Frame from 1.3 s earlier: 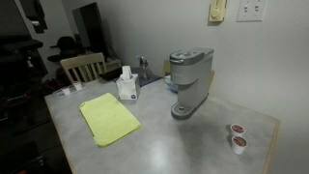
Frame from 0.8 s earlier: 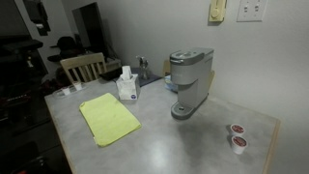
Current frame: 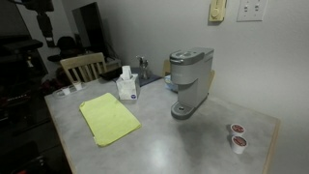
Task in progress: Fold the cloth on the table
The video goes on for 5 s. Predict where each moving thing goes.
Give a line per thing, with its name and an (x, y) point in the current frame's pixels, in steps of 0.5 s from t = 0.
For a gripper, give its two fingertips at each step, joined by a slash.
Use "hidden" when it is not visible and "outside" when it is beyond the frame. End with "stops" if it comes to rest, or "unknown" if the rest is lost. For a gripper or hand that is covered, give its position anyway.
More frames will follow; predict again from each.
gripper: (54, 47)/(52, 41) (60, 50)/(58, 44) (77, 64)/(74, 55) (83, 74)/(80, 62) (85, 75)/(80, 64) (89, 83)/(83, 74) (94, 84)/(87, 76) (95, 84)/(88, 76) (94, 87)/(87, 79) (97, 88)/(90, 81) (98, 92)/(91, 85)

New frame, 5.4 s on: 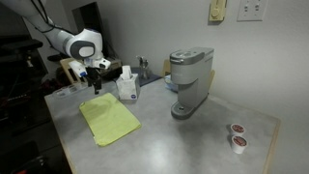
yellow-green cloth: (109, 119) (109, 119) (109, 119) (109, 119) (108, 118) (108, 118) (107, 116) (107, 116) (107, 114) stops
gripper: (97, 94)/(91, 87) (98, 95)/(93, 88) (100, 98)/(97, 91) (102, 101)/(99, 94) (102, 101)/(99, 95) (101, 100)/(100, 97) (101, 99)/(101, 99) (99, 98)/(99, 98) (101, 92)/(101, 92) (100, 90)/(100, 90) (97, 92)/(96, 91)

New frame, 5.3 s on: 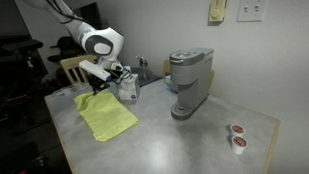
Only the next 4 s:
yellow-green cloth: (105, 115) (105, 115) (105, 115) (105, 115) (106, 116) (108, 117) (111, 120) (113, 122) (113, 122)
gripper: (95, 94)/(94, 94) (94, 94)/(93, 94) (95, 92)/(95, 92) (96, 93)/(95, 93) (100, 96)/(99, 96) (105, 99)/(104, 98) (113, 98)/(110, 95) (120, 108)/(106, 100) (133, 111)/(109, 101)

